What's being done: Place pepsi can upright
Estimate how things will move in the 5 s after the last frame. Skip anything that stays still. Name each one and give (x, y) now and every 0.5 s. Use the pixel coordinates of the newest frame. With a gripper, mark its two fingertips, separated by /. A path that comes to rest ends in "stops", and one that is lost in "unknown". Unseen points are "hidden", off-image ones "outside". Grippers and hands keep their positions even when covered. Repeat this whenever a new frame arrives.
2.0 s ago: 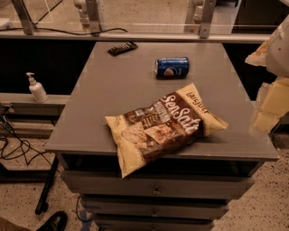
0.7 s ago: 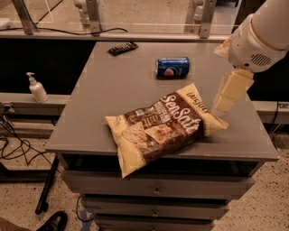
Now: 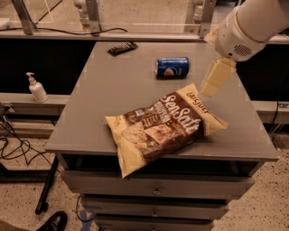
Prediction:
robot gripper: (204, 98)/(205, 39) (201, 93)/(204, 35) (191, 85)/(194, 32) (186, 84)/(188, 33) (186, 84)/(185, 36) (182, 83)/(179, 38) (173, 83)/(169, 40) (170, 86)/(168, 46) (168, 84)/(168, 55) (167, 80)/(168, 60) (168, 74)/(168, 55)

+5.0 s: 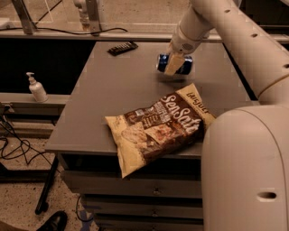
blue pepsi can: (175, 64) (182, 51) (187, 42) (190, 42) (196, 44) (206, 48) (215, 51) (219, 55) (219, 59) (218, 61) (218, 63)
robot gripper: (168, 74)/(168, 55) (171, 59)/(172, 40) (175, 48)/(174, 32) (178, 46)/(180, 30) (184, 46)/(188, 31) (195, 49)/(200, 35) (205, 51)/(211, 37) (209, 54)/(216, 42) (210, 57)/(216, 46) (209, 59)/(216, 49) (209, 61)/(216, 50)

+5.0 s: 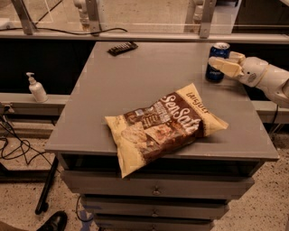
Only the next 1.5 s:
robot gripper: (209, 61)/(216, 50) (210, 69)/(220, 46) (213, 70)/(224, 44) (217, 60)/(232, 27)

